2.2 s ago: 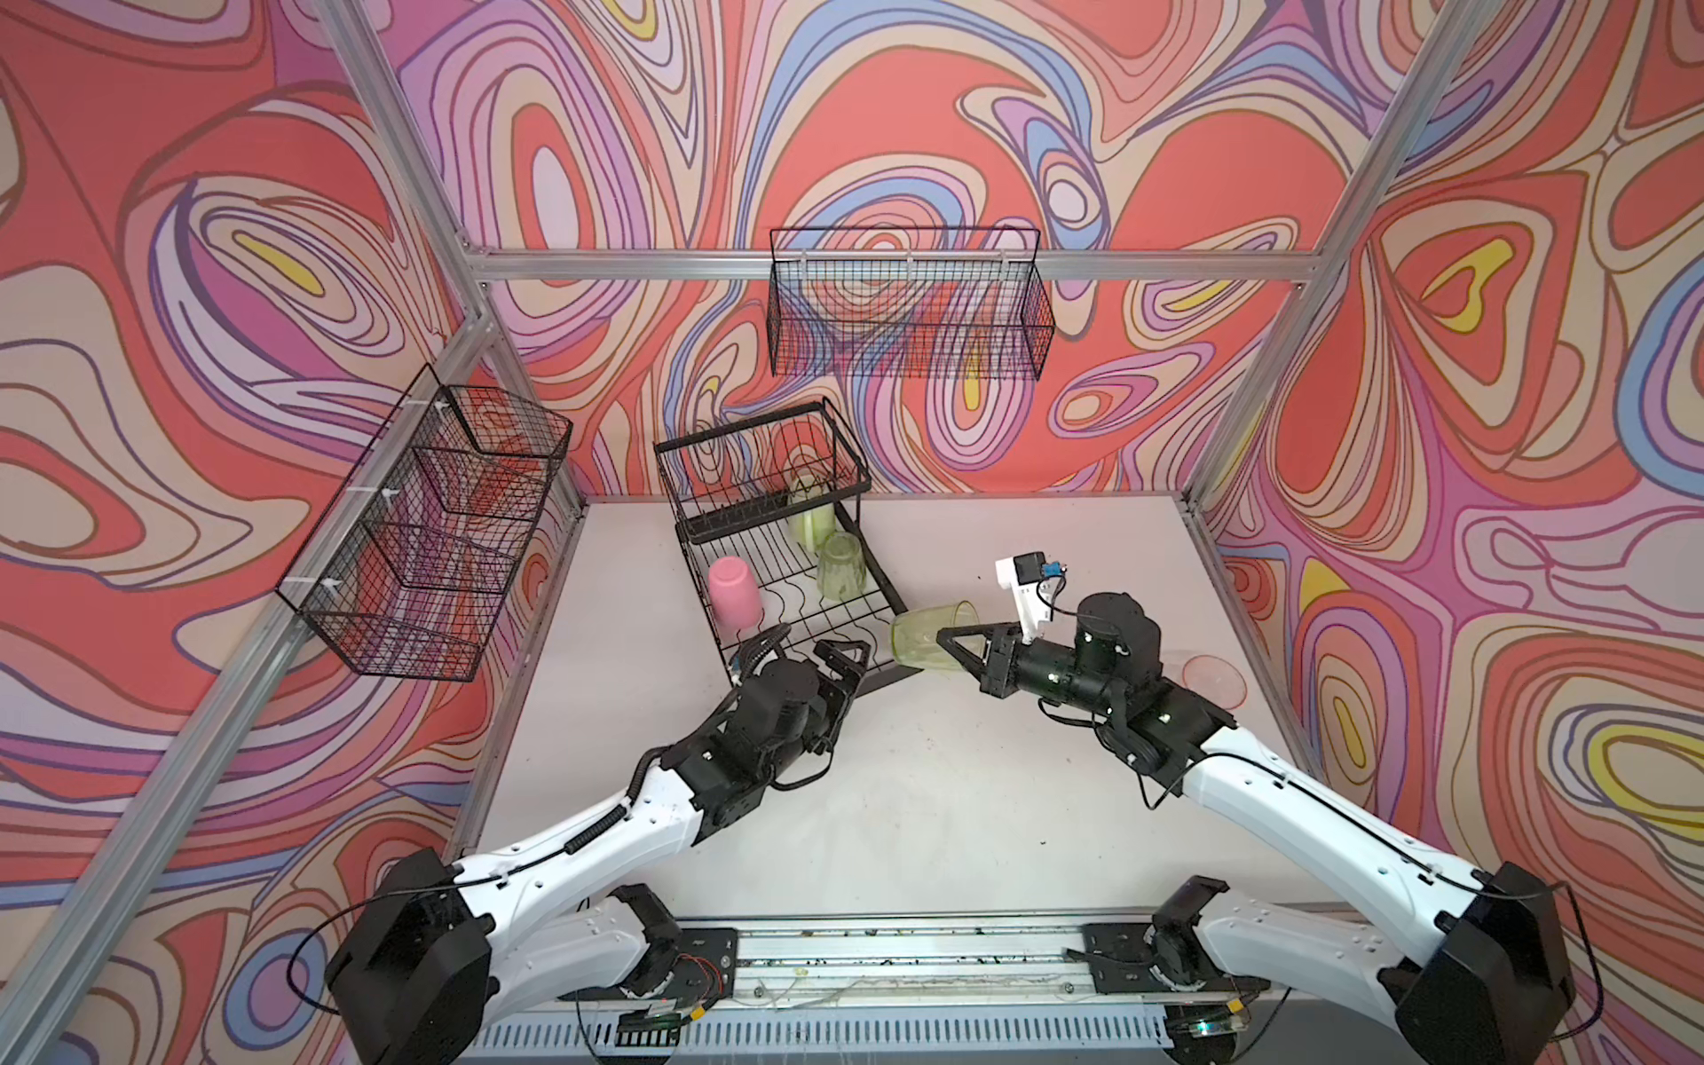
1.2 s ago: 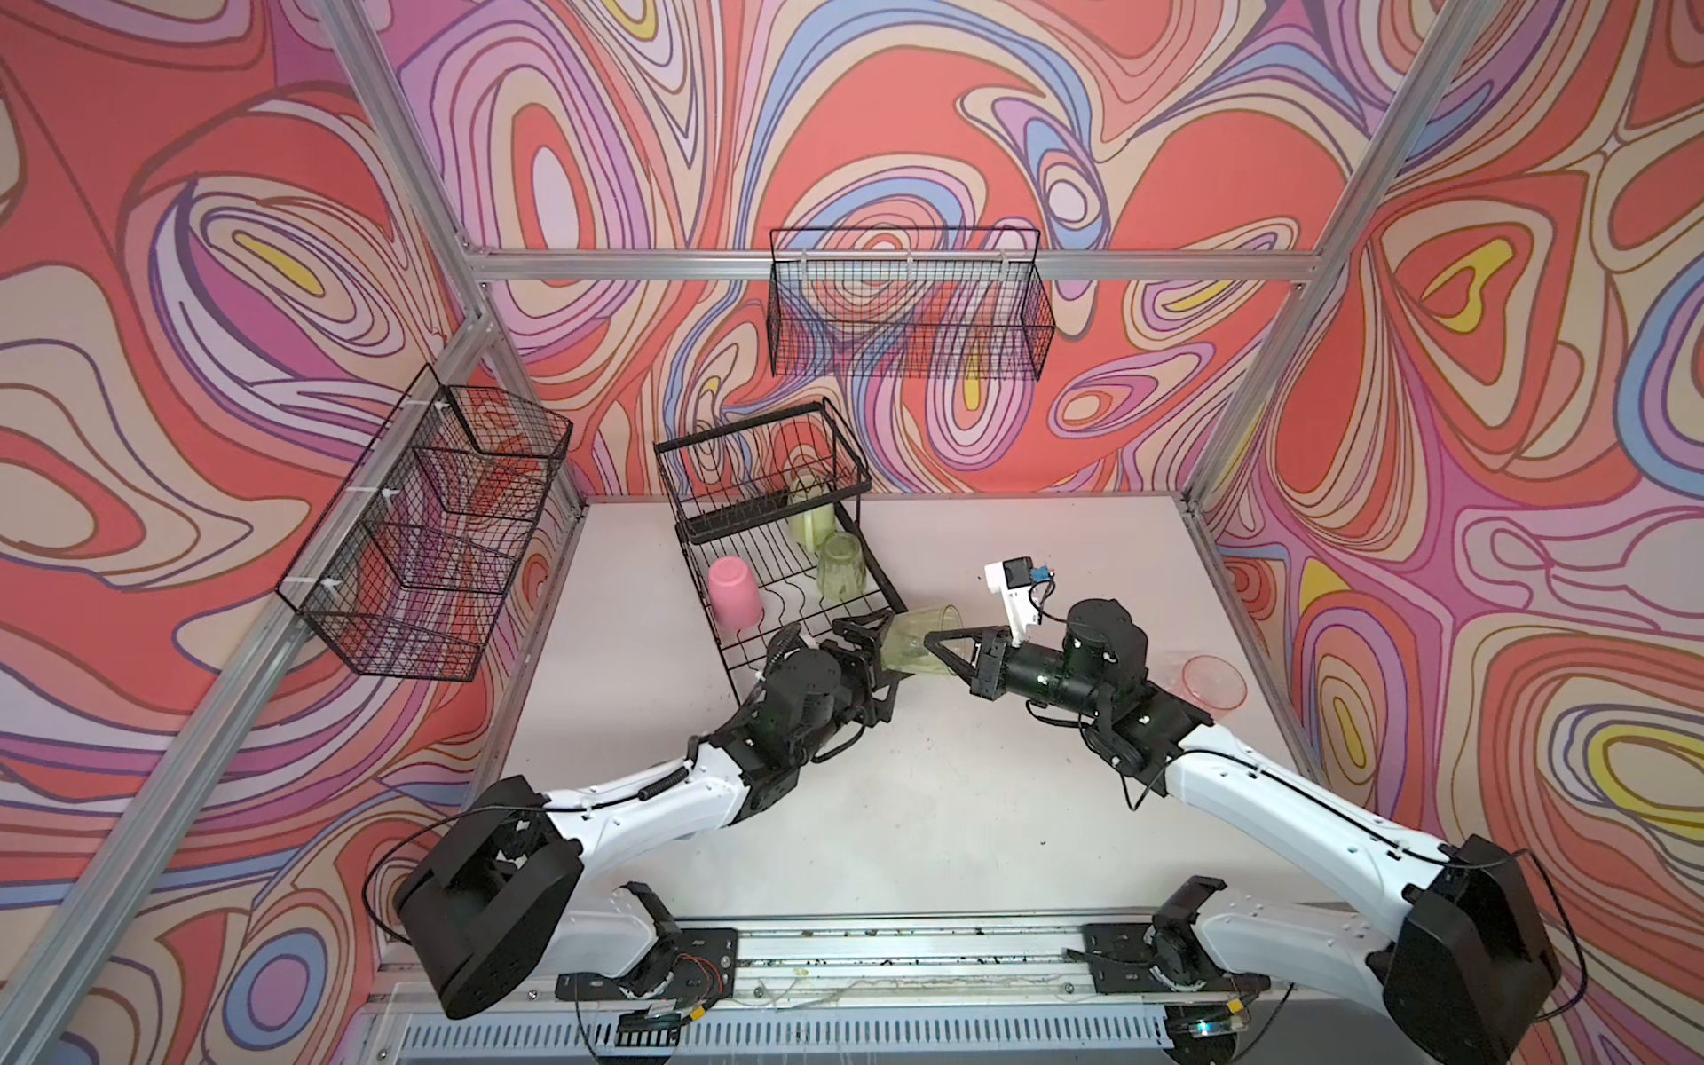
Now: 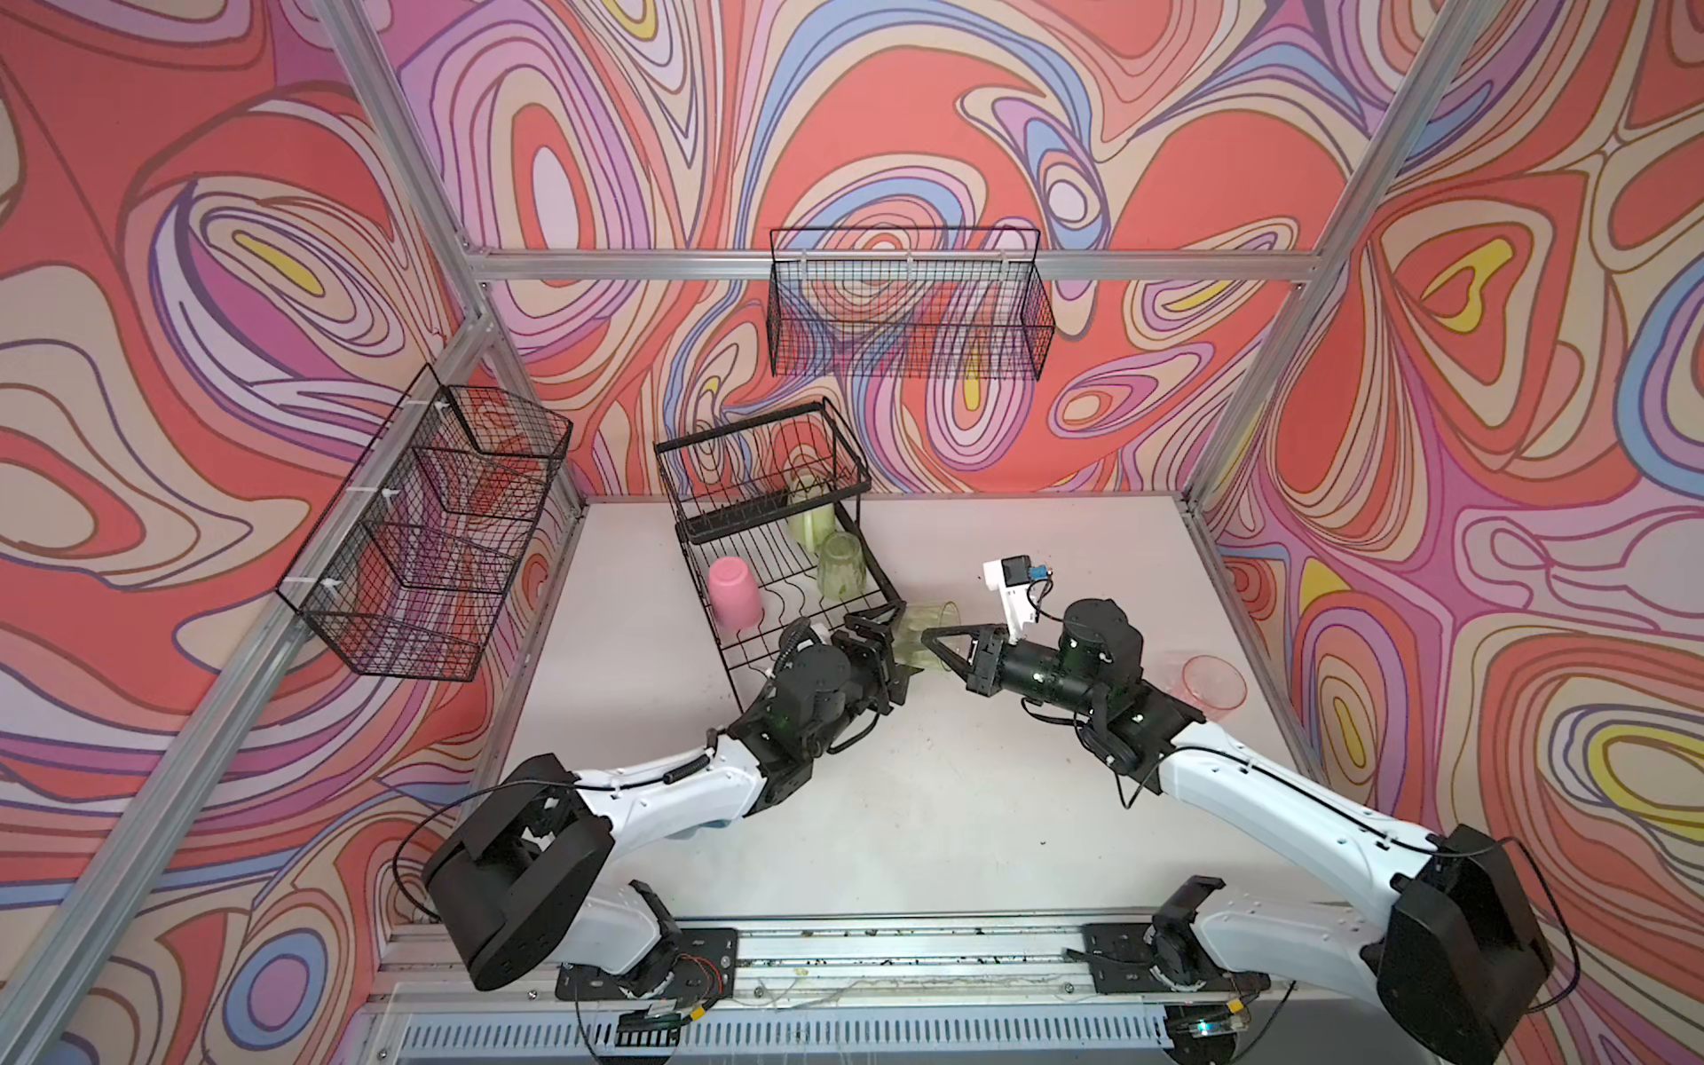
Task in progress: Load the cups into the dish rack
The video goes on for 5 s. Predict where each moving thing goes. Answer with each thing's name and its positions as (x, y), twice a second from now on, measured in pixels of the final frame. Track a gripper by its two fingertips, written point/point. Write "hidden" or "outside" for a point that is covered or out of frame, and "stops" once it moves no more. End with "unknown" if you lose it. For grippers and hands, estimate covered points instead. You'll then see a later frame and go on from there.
robot's left gripper: (912, 650)/(905, 605) (896, 646)/(899, 605) (866, 610)/(901, 581) (840, 613)/(891, 607) (844, 598)/(894, 601) stops
robot's right gripper: (923, 636)/(923, 636) (924, 639)/(940, 638) (950, 640)/(973, 642) (962, 646)/(989, 649) (979, 640)/(1008, 645) (1000, 628)/(1031, 636) (1002, 628)/(1034, 635) (1006, 626)/(1038, 634) (1013, 634)/(1046, 642) (1019, 639)/(1056, 648) (1029, 640)/(1064, 652)

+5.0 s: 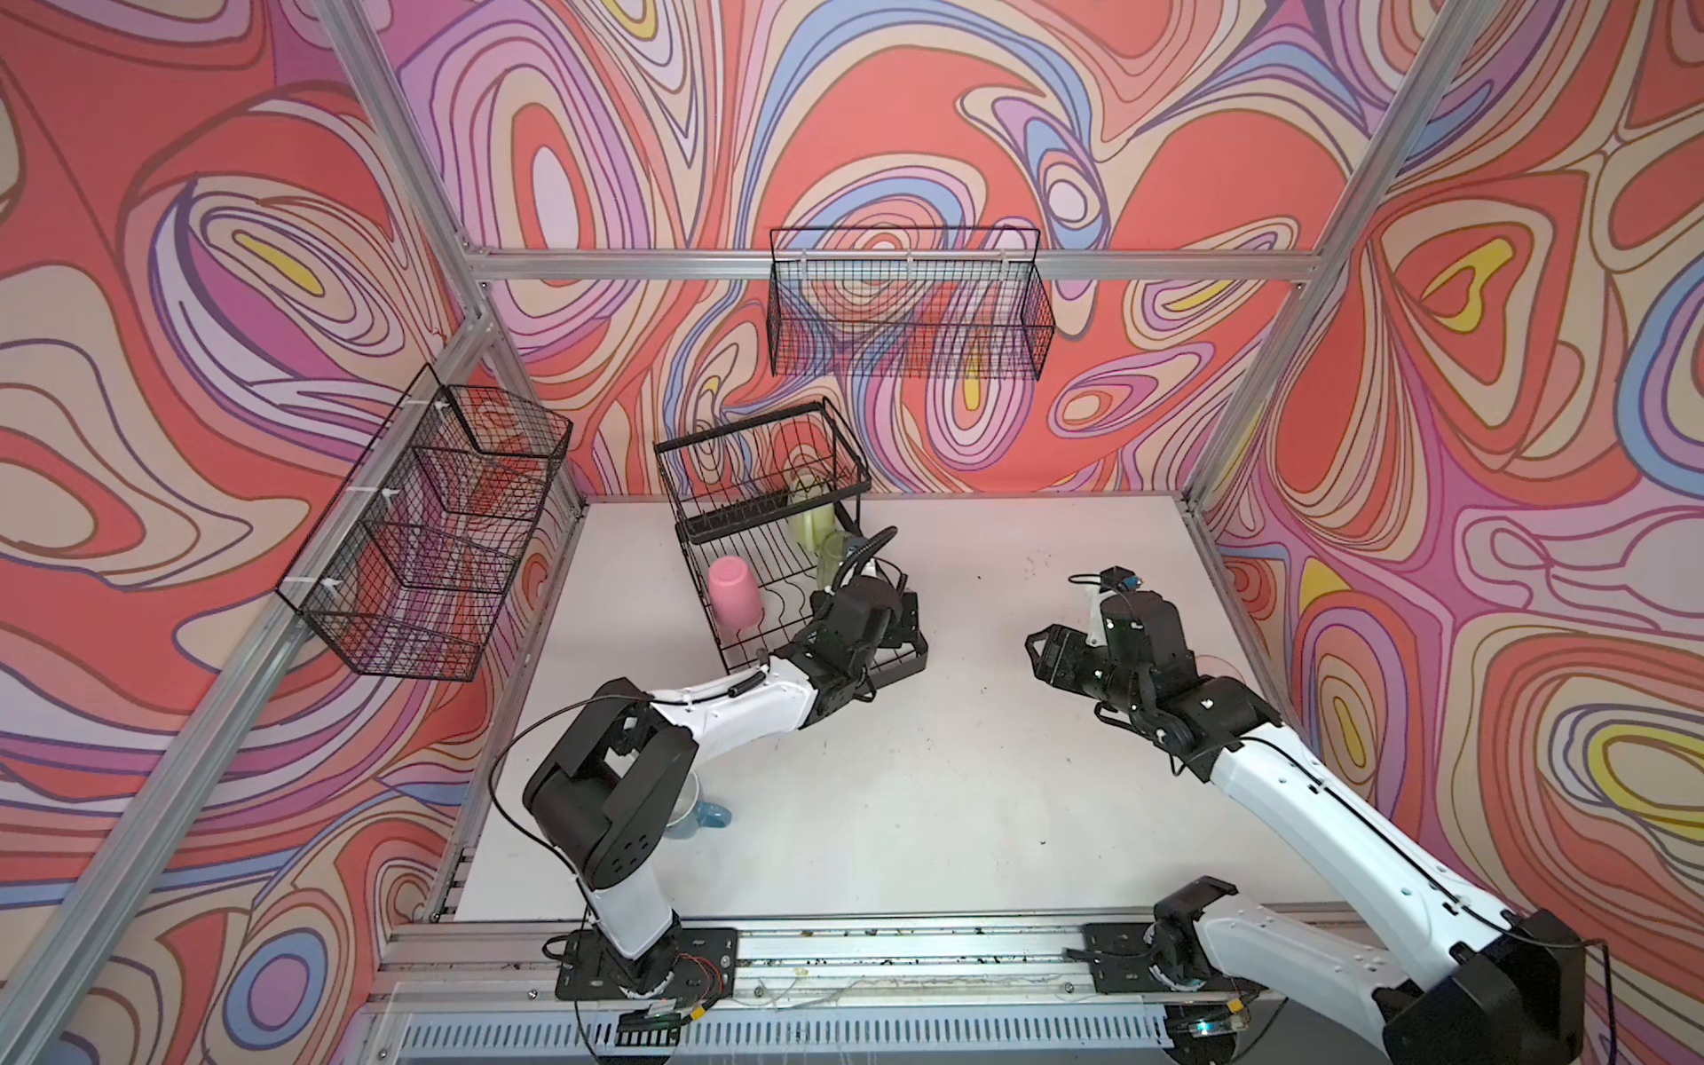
robot's left gripper: (847, 591)/(910, 593) (877, 629)/(941, 645) (868, 669)/(936, 685) (792, 692)/(863, 702) (743, 687)/(818, 690) (688, 704)/(756, 691) (667, 750)/(728, 724) (669, 772)/(715, 738) (666, 783)/(698, 747) (669, 775)/(688, 745) (672, 781)/(683, 762)
robot's right gripper: (1029, 640)/(1064, 652) (1036, 649)/(1070, 661) (1034, 648)/(1068, 657) (1005, 651)/(1036, 654) (955, 666)/(986, 657) (927, 689)/(957, 674) (900, 713)/(926, 691) stops

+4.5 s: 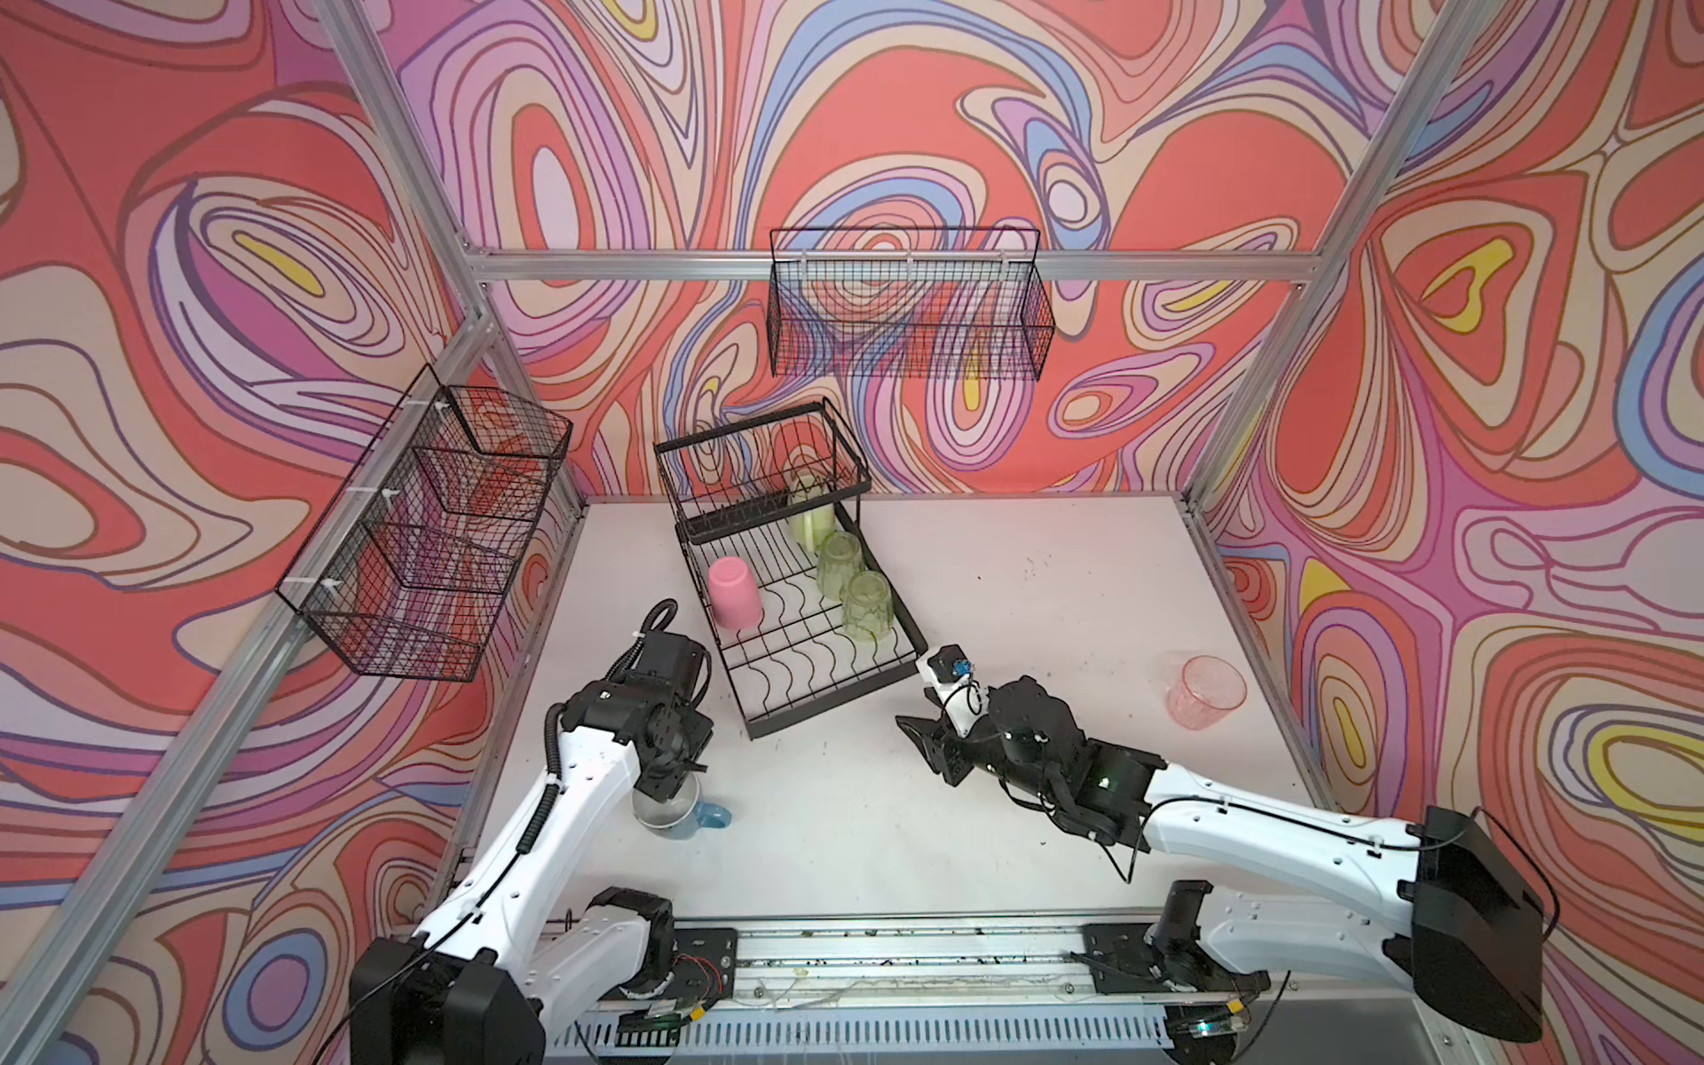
blue mug: (679, 809) (668, 812) (658, 815) (652, 812) (671, 759) (732, 682) (761, 654) (789, 627) (817, 599) (832, 595) (846, 594)
robot's left gripper: (669, 775)/(688, 745) (672, 781)/(683, 762) (666, 782)/(670, 775) (656, 781)/(659, 774) (666, 732)/(670, 725) (736, 652)/(739, 647) (768, 608)/(770, 603) (778, 590)/(779, 585) (800, 583)/(800, 578) (811, 577)/(811, 573) (837, 581)/(837, 576)
robot's right gripper: (897, 720)/(922, 696) (898, 722)/(923, 699) (898, 722)/(923, 699) (895, 718)/(920, 696) (868, 710)/(894, 694) (853, 666)/(878, 666) (855, 613)/(867, 631) (858, 607)/(862, 632) (858, 611)/(860, 635) (878, 604)/(879, 628) (869, 614)/(870, 634)

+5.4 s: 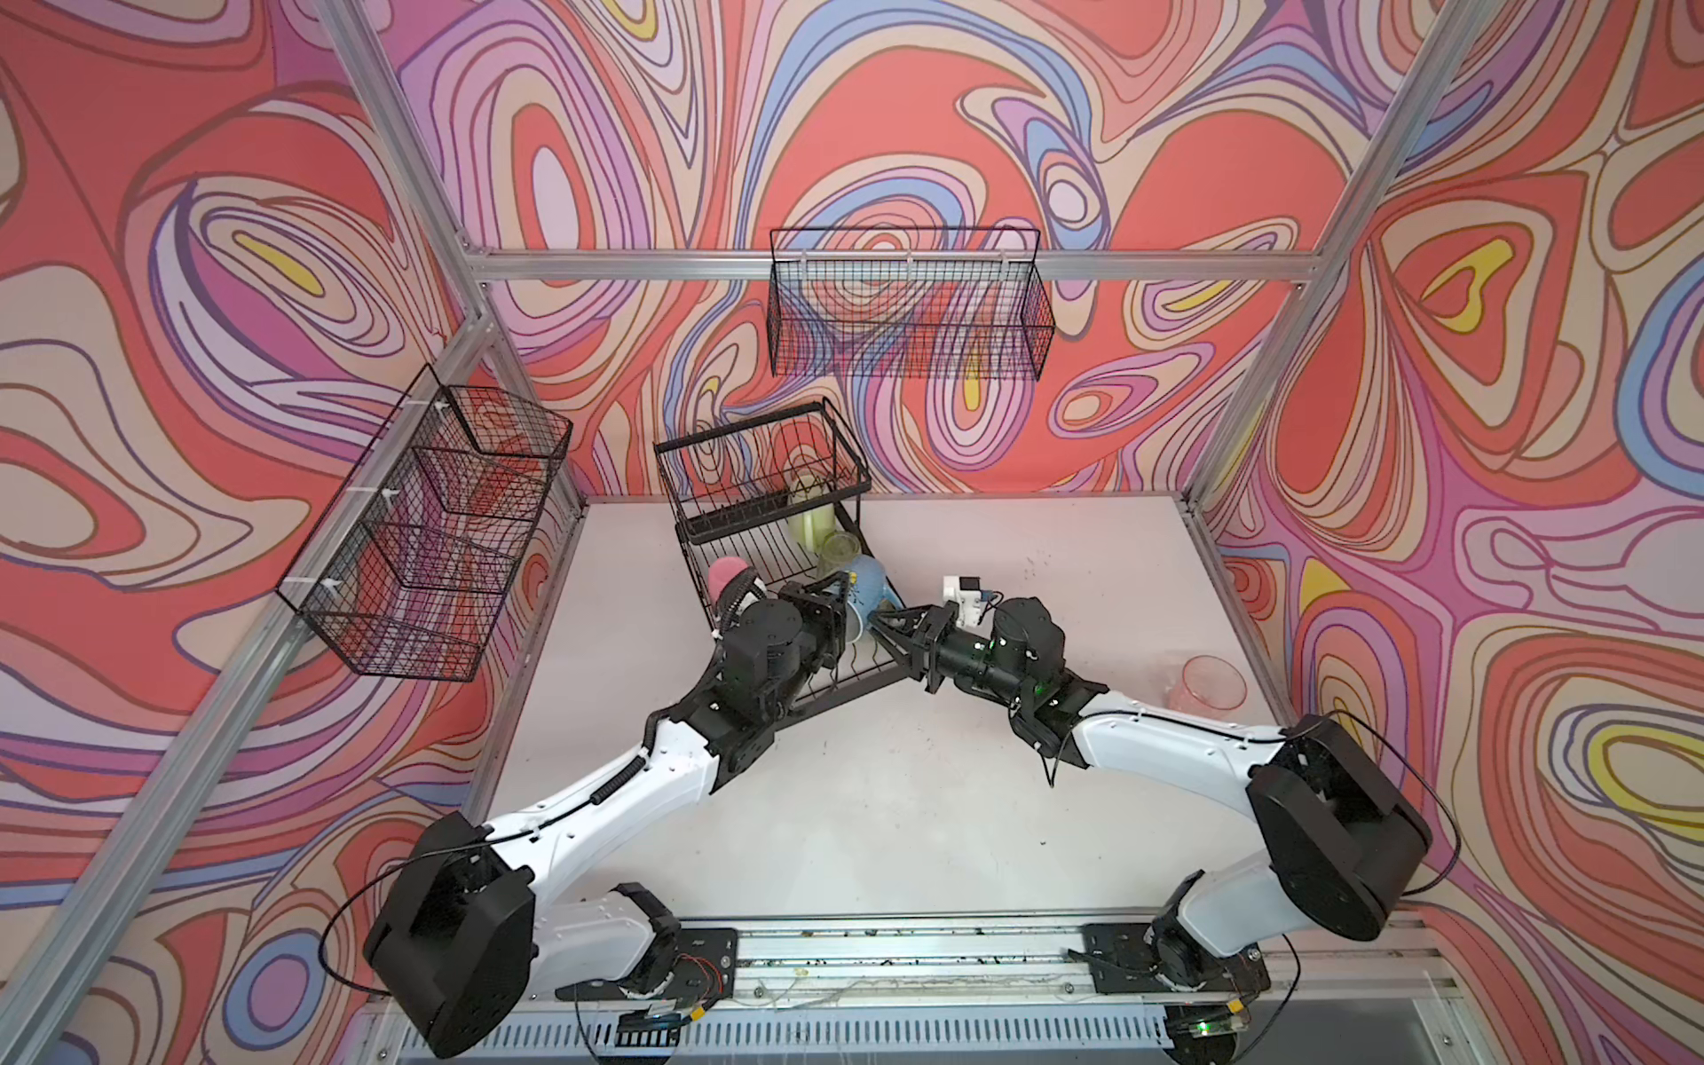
blue mug: (855, 594) (860, 594) (864, 593) (874, 589) (893, 581) (906, 576) (887, 599) (830, 627) (813, 617) (797, 603) (788, 591)
robot's left gripper: (846, 579)/(846, 574) (849, 579)/(849, 574) (850, 579)/(850, 575) (856, 579)/(855, 572) (868, 597)/(866, 562) (845, 621)/(874, 574) (740, 668)/(806, 637) (661, 693)/(732, 666) (662, 679)/(735, 666) (637, 685)/(713, 672) (631, 686)/(708, 672)
robot's right gripper: (871, 615)/(871, 625) (876, 604)/(877, 621) (881, 605)/(881, 613) (887, 603)/(887, 607) (908, 594)/(909, 597) (927, 592)/(929, 594) (908, 612)/(912, 613) (847, 645)/(852, 643) (823, 634)/(828, 632) (808, 620)/(813, 617) (796, 611)/(801, 608)

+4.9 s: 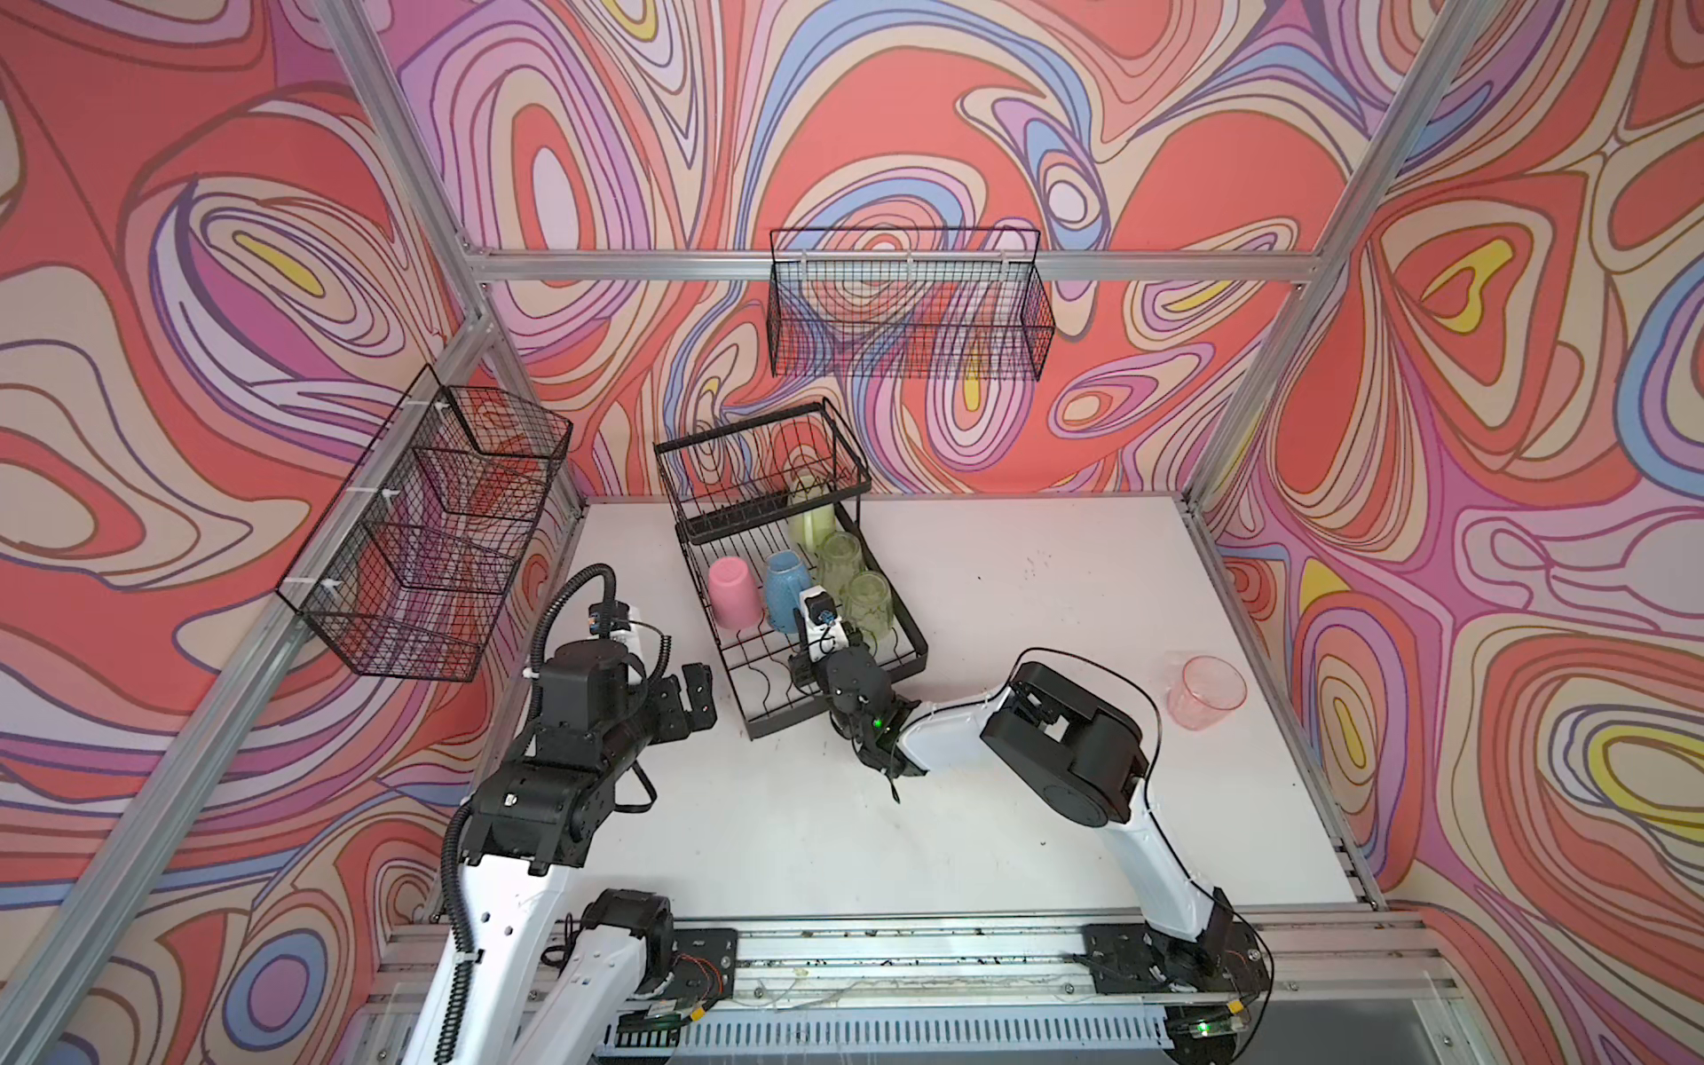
robot's left gripper: (631, 685)/(708, 671) (629, 686)/(705, 671) (629, 686)/(706, 671) (630, 686)/(706, 671) (630, 687)/(706, 672) (630, 688)/(706, 672) (630, 688)/(706, 672) (630, 688)/(706, 672) (635, 690)/(710, 677) (661, 687)/(733, 682) (720, 687)/(776, 702)
robot's right gripper: (796, 610)/(801, 608) (795, 612)/(800, 610) (792, 607)/(797, 605) (791, 610)/(796, 609) (794, 610)/(800, 608) (794, 619)/(805, 615) (792, 616)/(800, 613) (779, 606)/(810, 594) (818, 618)/(855, 605) (998, 585)/(1034, 593) (1155, 601)/(1186, 624)

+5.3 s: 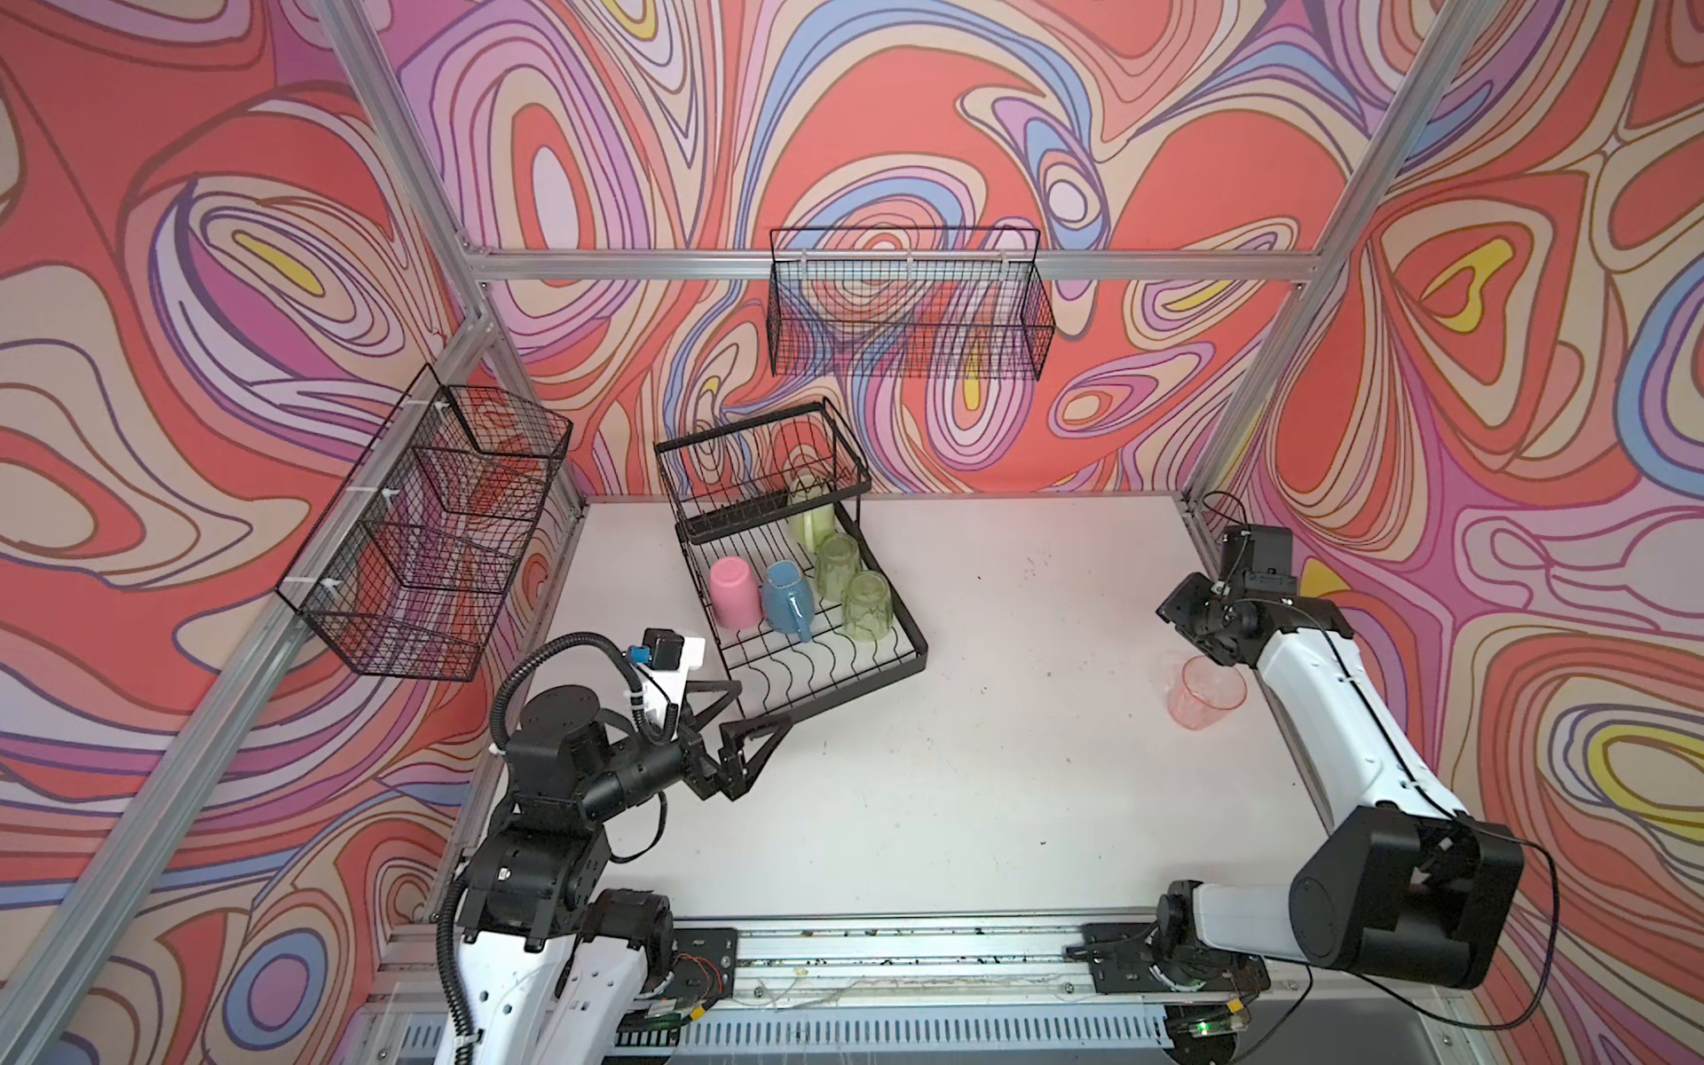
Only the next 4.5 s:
translucent pink cup: (1204, 692) (1204, 692) (1204, 692) (1203, 694) (1191, 689) (1143, 654) (1074, 620) (1032, 618) (989, 616) (940, 631)
robot's left gripper: (742, 687)/(789, 719) (748, 689)/(792, 724) (749, 688)/(793, 723) (750, 688)/(793, 722) (750, 687)/(793, 720) (744, 684)/(790, 711) (729, 688)/(782, 704) (734, 676)/(786, 662) (790, 639)/(839, 602) (832, 630)/(865, 576)
robot's right gripper: (1169, 605)/(1198, 630) (1173, 622)/(1199, 645) (1171, 656)/(1193, 676) (1174, 665)/(1184, 675) (1179, 668)/(1180, 668) (1120, 637)/(1120, 637) (1033, 594)/(1033, 594) (986, 612)/(986, 612) (977, 629)/(977, 629) (947, 643)/(947, 643)

